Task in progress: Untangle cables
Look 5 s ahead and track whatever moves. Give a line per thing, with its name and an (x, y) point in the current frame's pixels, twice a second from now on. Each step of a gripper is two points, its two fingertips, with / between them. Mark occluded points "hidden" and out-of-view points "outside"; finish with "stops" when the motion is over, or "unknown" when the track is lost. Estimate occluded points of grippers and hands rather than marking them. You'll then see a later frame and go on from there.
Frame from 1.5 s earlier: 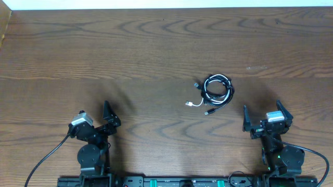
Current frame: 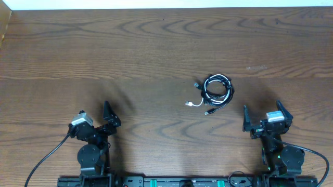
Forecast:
robot's left gripper: (83, 111)/(106, 102) (87, 109)/(110, 102) (95, 104)/(119, 101) (100, 99)/(122, 99) (111, 86)/(132, 84) (125, 72)/(148, 74) (156, 73)/(180, 82) (185, 59)/(208, 73) (192, 61)/(213, 75) (198, 67)/(217, 81) (204, 79)/(216, 89)

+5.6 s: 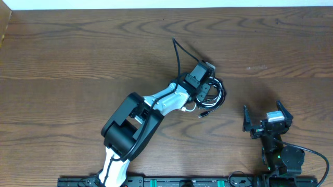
black cable: (209, 95) (184, 96) (182, 94) (182, 94) (182, 94) (182, 94) (183, 88) (179, 83) (176, 84) (181, 91) (187, 97)
white cable: (207, 94) (182, 96) (180, 95) (180, 95) (180, 95) (180, 95) (180, 90) (176, 85) (174, 85) (179, 91) (184, 97)
robot's left gripper: (198, 85)/(201, 87) (168, 94)/(171, 93) (157, 96)/(179, 91) (157, 68)/(181, 78) (163, 73)/(179, 86) (164, 80)/(176, 90) (169, 83)/(170, 84) (159, 70)/(161, 71) (153, 78)/(155, 79) (164, 84)/(166, 84) (170, 88)/(171, 89)
robot's right gripper: (244, 106)/(274, 101) (244, 106)/(274, 101) (244, 106)/(274, 101) (244, 106)/(274, 101) (244, 106)/(274, 101) (244, 106)/(274, 101) (244, 106)/(274, 101) (245, 106)/(274, 101) (244, 106)/(274, 101) (244, 104)/(260, 105) (238, 108)/(243, 110)

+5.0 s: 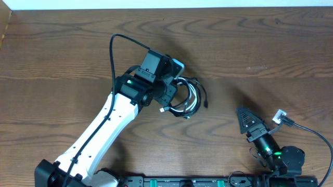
black cable: (187, 97) (192, 87) (196, 78) (190, 76) (185, 74) (210, 92) (218, 101) (214, 103) (209, 86) (209, 73) (203, 64)
white cable: (184, 97) (189, 88) (193, 81) (189, 78) (184, 75) (206, 94) (213, 103) (210, 106) (206, 89) (206, 74) (201, 66)
robot's left gripper: (170, 88)/(171, 89) (178, 83)/(180, 84) (181, 87)/(182, 86) (166, 91)/(168, 90) (173, 88)/(175, 86) (205, 95)/(206, 96) (208, 100)/(209, 100) (209, 100)/(209, 101) (195, 86)/(197, 86) (190, 70)/(192, 71) (180, 56)/(182, 57)
robot's right gripper: (238, 108)/(243, 110) (225, 120)/(230, 118) (225, 122)/(227, 120) (225, 121)/(227, 121) (225, 121)/(227, 121) (224, 122)/(227, 121) (224, 122)/(227, 120) (228, 124)/(230, 115) (231, 116)/(234, 112) stops

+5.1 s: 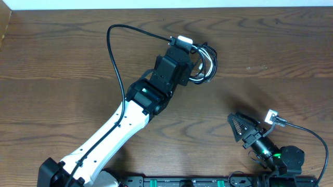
black cable: (201, 63) (215, 92) (220, 100) (223, 107) (224, 110) (224, 110) (224, 108) (222, 102) (211, 85) (200, 74) (201, 76)
white cable: (199, 64) (212, 94) (216, 101) (219, 109) (220, 112) (220, 110) (221, 109) (218, 102) (208, 86) (198, 76) (199, 79)
robot's left gripper: (180, 56)/(181, 56) (199, 89)/(200, 90) (207, 102)/(208, 103) (209, 105)/(211, 106) (212, 108)/(214, 109) (213, 106)/(214, 106) (213, 104)/(214, 105) (211, 97)/(212, 98) (199, 79)/(200, 80) (192, 72)/(193, 72) (193, 74)/(194, 75)
robot's right gripper: (230, 115)/(235, 114) (232, 114)/(237, 112) (232, 115)/(233, 113) (235, 113)/(234, 112) (237, 112)/(235, 112) (236, 111)/(233, 112) (231, 110)/(229, 110) (227, 102)/(225, 103) (213, 77)/(214, 78) (205, 82)/(206, 81) (211, 78)/(212, 78)

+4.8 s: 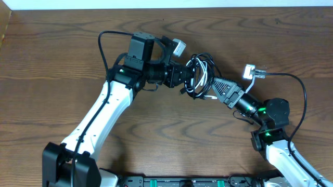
black cable: (200, 75) (202, 78) (206, 82) (195, 83) (184, 84) (173, 85) (184, 95) (191, 100) (195, 103) (196, 104) (193, 100)
white cable: (198, 78) (200, 80) (202, 83) (192, 84) (182, 84) (171, 85) (182, 95) (189, 100) (194, 104) (195, 105) (192, 101)
robot's left gripper: (193, 73)/(194, 74) (196, 76)/(197, 77) (197, 79)/(198, 80) (183, 84)/(184, 85) (176, 85)/(178, 86) (158, 80)/(159, 81) (172, 86)/(173, 87) (178, 90)/(179, 91) (184, 95)/(186, 96) (189, 99)/(190, 100) (179, 89)/(181, 90)
robot's right gripper: (209, 79)/(211, 78) (207, 79)/(208, 79) (207, 80)/(207, 80) (216, 84)/(216, 84) (213, 93)/(219, 95) (207, 97)/(212, 97) (203, 93)/(205, 94) (204, 90)/(206, 93) (205, 90)/(207, 93) (206, 91)/(206, 91) (199, 100)/(199, 100)

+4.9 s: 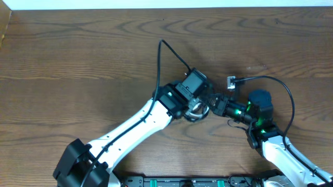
black cable: (196, 104) (180, 84) (172, 76) (189, 88) (191, 83) (192, 83) (195, 91) (197, 99) (198, 103) (202, 105) (206, 108)
white cable: (195, 105) (178, 84) (170, 76) (187, 88) (188, 83) (190, 83) (192, 91) (195, 98) (196, 102) (200, 104) (204, 106)
robot's left gripper: (183, 93)/(184, 94) (162, 78)/(164, 79) (152, 75)/(154, 75) (172, 83)/(174, 83) (177, 76)/(179, 77) (163, 62)/(165, 63) (170, 72)/(172, 73) (183, 86)/(184, 87) (188, 89)/(189, 90) (195, 91)/(196, 93) (197, 93)/(198, 94)
robot's right gripper: (201, 97)/(201, 97) (196, 106)/(196, 106) (212, 106)/(212, 106) (213, 102)/(213, 102) (211, 98)/(212, 98) (214, 97)/(219, 100) (215, 97)/(221, 99) (217, 93)/(218, 94) (220, 84)/(220, 86) (209, 88)/(210, 89) (210, 87)/(210, 89)

